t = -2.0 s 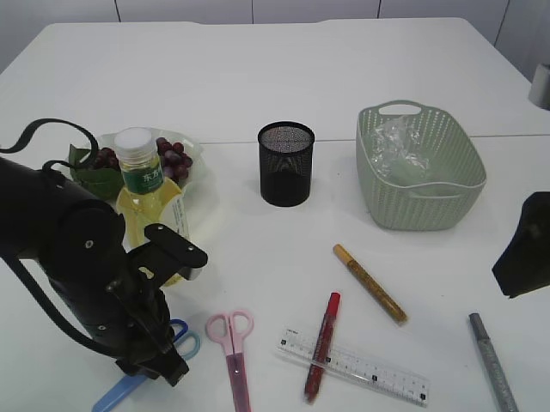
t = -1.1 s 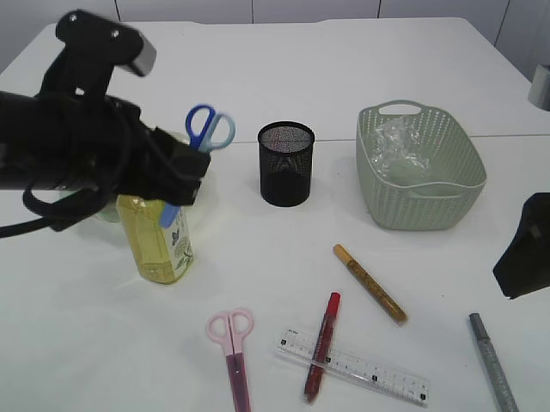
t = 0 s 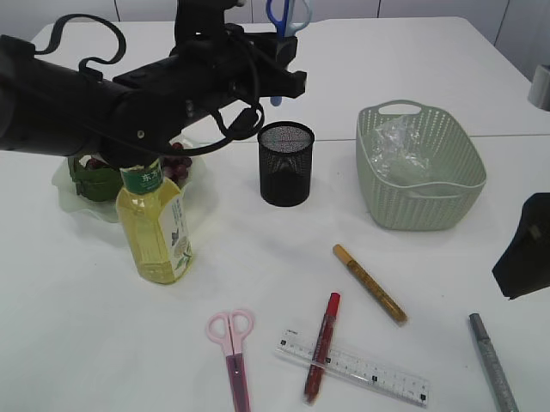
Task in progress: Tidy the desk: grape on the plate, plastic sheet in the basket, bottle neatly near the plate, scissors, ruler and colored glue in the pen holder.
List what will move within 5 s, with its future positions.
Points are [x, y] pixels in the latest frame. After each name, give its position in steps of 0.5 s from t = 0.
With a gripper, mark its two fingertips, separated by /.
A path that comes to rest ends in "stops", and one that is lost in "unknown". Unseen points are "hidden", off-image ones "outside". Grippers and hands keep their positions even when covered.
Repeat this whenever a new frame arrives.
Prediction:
blue scissors: [284, 45] [282, 37] [292, 48] [294, 99] [290, 138] [289, 158] [292, 155] [292, 155] [292, 155] [292, 155] hidden
robot's left gripper: [287, 44]/[299, 47] [285, 31]/[297, 33] [297, 44]/[309, 45] [299, 84]/[310, 86] [296, 84]/[313, 88] [296, 84]/[315, 88] [282, 45]/[300, 49] [151, 66]/[170, 73] [4, 148]/[26, 152] outside outside
robot's right gripper: [506, 287]/outside [495, 278]/outside [493, 279]/outside [494, 279]/outside [494, 279]/outside [494, 280]/outside [483, 273]/[543, 265] [433, 261]/[494, 274] [444, 261]/[500, 271] [363, 287]/[423, 282] [215, 330]/[273, 314]

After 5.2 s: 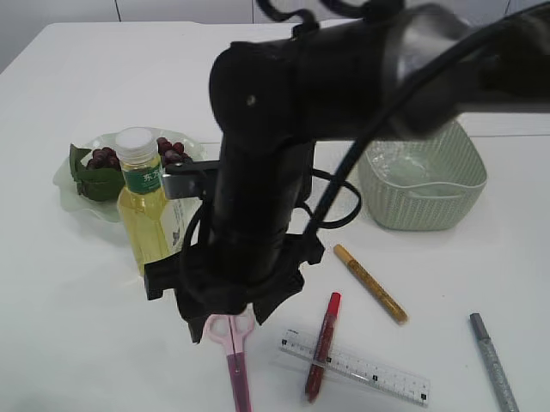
pink scissors: [234, 364] [234, 364] [234, 364] [230, 364] [228, 364] [223, 361] [217, 356] stops
robot's right gripper: [194, 335]/[251, 318] [194, 366]/[246, 349] [199, 380]/[249, 363] [202, 380]/[244, 367] [216, 377]/[232, 372] [213, 370]/[229, 365] [213, 335]/[226, 332] [214, 300]/[233, 297] [191, 309]/[234, 311] [189, 341]/[232, 345] [192, 333]/[232, 339]

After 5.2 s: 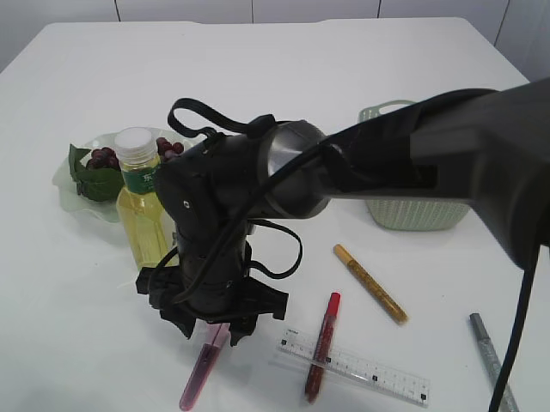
pink scissors: [213, 354] [213, 354] [213, 354] [213, 353] [221, 306] [246, 202] [270, 125] [282, 70] [280, 67] [278, 99] [281, 127]
robot's right gripper: [190, 332]/[231, 338] [195, 340]/[234, 346] [208, 343]/[227, 347] [204, 347]/[220, 349] [212, 298]/[228, 300] [235, 189]/[250, 194] [264, 113]/[275, 118] [279, 35]/[289, 37] [273, 61]/[282, 60] [271, 100]/[279, 97] [268, 104]/[282, 99]

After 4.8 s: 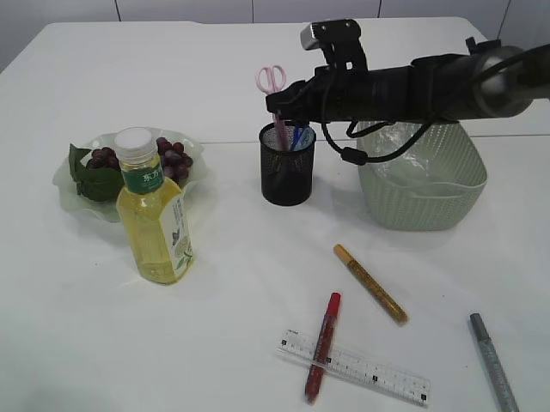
pink scissors: [278, 116] [284, 139] [289, 156] stops
clear plastic ruler: [353, 367] [353, 367] [353, 367] [353, 367] [353, 367] [353, 367] [353, 367] [354, 367] [352, 363] [345, 331] [345, 262]
robot's right gripper: [270, 103]/[279, 100] [266, 103]/[283, 97] [282, 51]/[303, 44] [303, 192]/[324, 173] [291, 323]/[309, 289] [289, 351]/[309, 314] [290, 361]/[309, 323] [292, 359]/[308, 325] [295, 350]/[305, 329] [279, 322]/[290, 303] [286, 233]/[300, 218]

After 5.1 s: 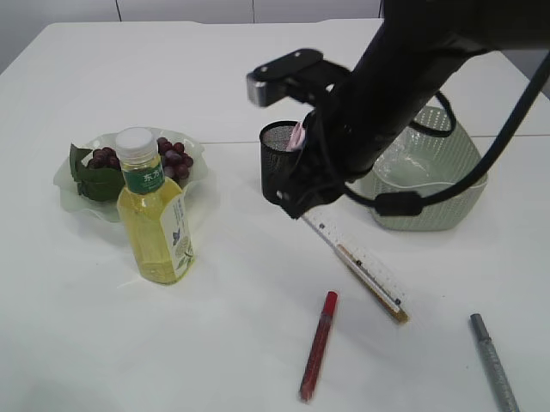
clear plastic ruler: [345, 251] [307, 119] [296, 76] [290, 93] [284, 110] [279, 142] [283, 150] [288, 155] stops
robot's right gripper: [291, 213]/[305, 199] [288, 60]/[303, 61] [286, 24]/[298, 22] [274, 41]/[284, 36] [272, 63]/[283, 57] [275, 65]/[292, 60] [316, 46]/[337, 43] [358, 111]/[385, 102] [345, 208]/[373, 194] [345, 258]/[369, 243] [340, 265]/[363, 251]

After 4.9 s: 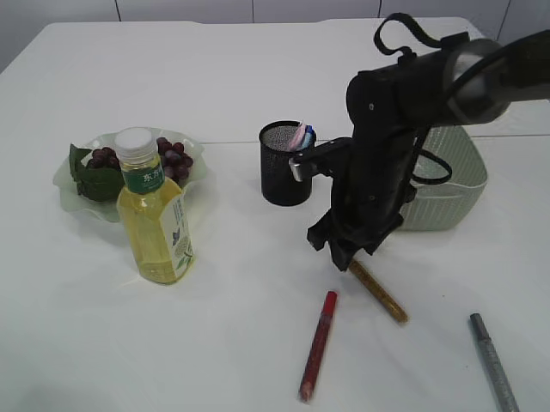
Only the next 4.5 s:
gold glitter glue pen: [370, 283] [370, 283] [369, 285] [361, 283] [328, 244] [303, 119] [292, 57] [277, 89] [276, 125] [284, 158]
robot's right gripper: [339, 264]/[362, 250] [341, 276]/[363, 263] [347, 275]/[357, 269] [350, 273]/[354, 270] [305, 233]/[309, 231] [296, 100]/[298, 101] [290, 35]/[292, 35] [273, 69]/[276, 68] [263, 96]/[268, 93] [261, 95]/[277, 87]

